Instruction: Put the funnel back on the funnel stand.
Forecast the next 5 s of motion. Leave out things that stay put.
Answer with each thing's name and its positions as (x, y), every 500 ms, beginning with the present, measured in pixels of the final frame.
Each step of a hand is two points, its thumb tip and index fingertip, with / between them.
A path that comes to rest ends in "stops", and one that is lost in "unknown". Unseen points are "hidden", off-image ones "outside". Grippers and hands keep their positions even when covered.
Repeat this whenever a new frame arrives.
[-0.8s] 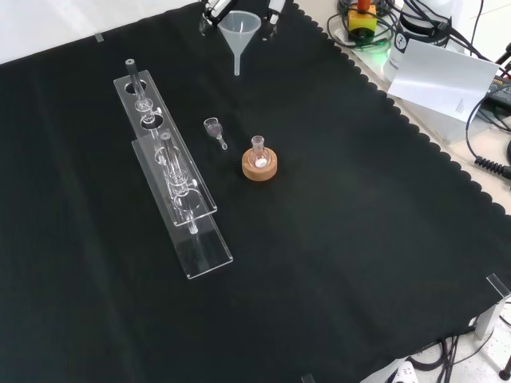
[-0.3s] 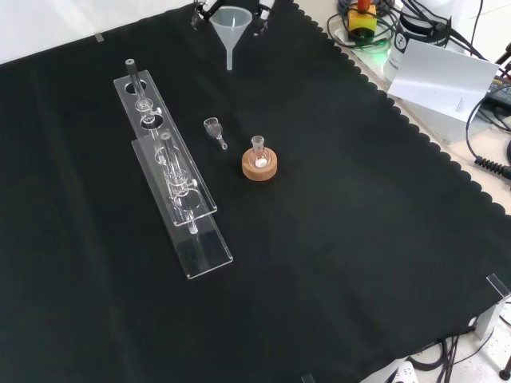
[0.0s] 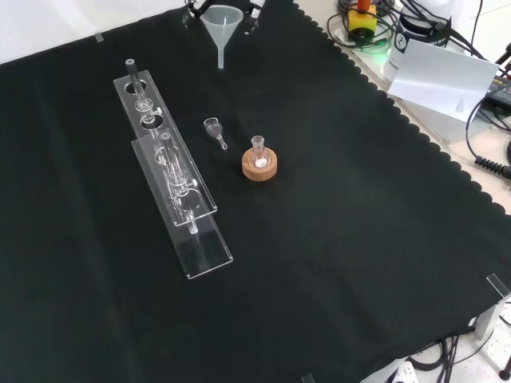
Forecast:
translucent plastic funnel: (221, 27) (209, 28) (206, 27) (197, 20) (181, 18) (166, 23) (151, 27) (146, 33) (137, 40) (130, 47) (129, 55)
white five-fingered robot hand: (248, 32)/(188, 25) (236, 31)/(175, 24) (233, 29)/(170, 21) (225, 23)/(160, 12) (209, 22)/(145, 12) (193, 27)/(132, 19) (177, 33)/(118, 26) (172, 38)/(111, 31) (164, 45)/(101, 36) (157, 54)/(94, 43) (156, 62)/(93, 52)

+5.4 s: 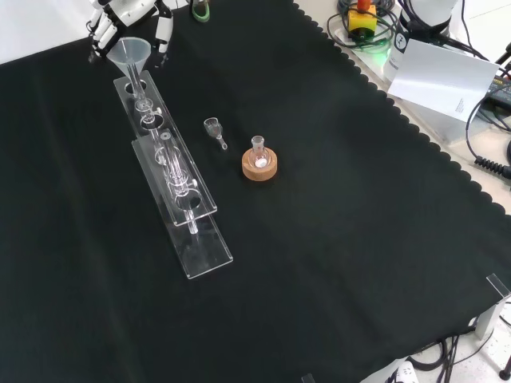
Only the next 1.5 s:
translucent plastic funnel: (130, 58) (129, 58) (131, 67) (133, 76)
white five-fingered robot hand: (157, 65)/(94, 57) (157, 65)/(91, 61) (161, 59)/(94, 54) (165, 53)/(97, 47)

